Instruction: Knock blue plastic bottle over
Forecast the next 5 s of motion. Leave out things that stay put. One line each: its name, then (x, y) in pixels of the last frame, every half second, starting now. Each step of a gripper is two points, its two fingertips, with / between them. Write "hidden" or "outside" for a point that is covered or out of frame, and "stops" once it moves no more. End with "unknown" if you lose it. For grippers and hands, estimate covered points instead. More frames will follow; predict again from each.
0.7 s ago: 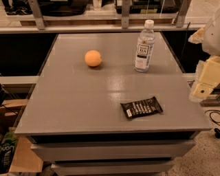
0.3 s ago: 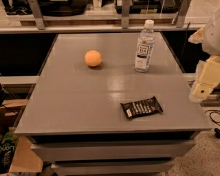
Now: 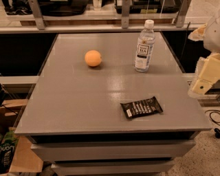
robot gripper: (193, 95)/(189, 36) (186, 82)/(184, 32) (180, 76)/(180, 31) (173, 75)/(175, 32) (166, 73)/(170, 33) (159, 72)/(168, 35) (152, 70)/(164, 36) (144, 69)/(156, 40) (137, 65)/(149, 42) (132, 59)/(141, 45) (132, 56)/(139, 45)

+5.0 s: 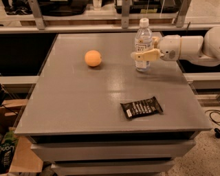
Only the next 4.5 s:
clear plastic bottle with white cap: (143, 47) (142, 43) (138, 45) (131, 51) (127, 59) (125, 65) (124, 68) (124, 68) (125, 68) (126, 69)
robot gripper: (132, 56)/(139, 45) (133, 56)/(137, 44) (132, 59)/(133, 44) (131, 66)/(125, 49) (130, 73)/(122, 56) (131, 79)/(121, 62) (130, 82)/(120, 65) (129, 81)/(119, 64) (135, 82)/(115, 58) (142, 81)/(113, 49)

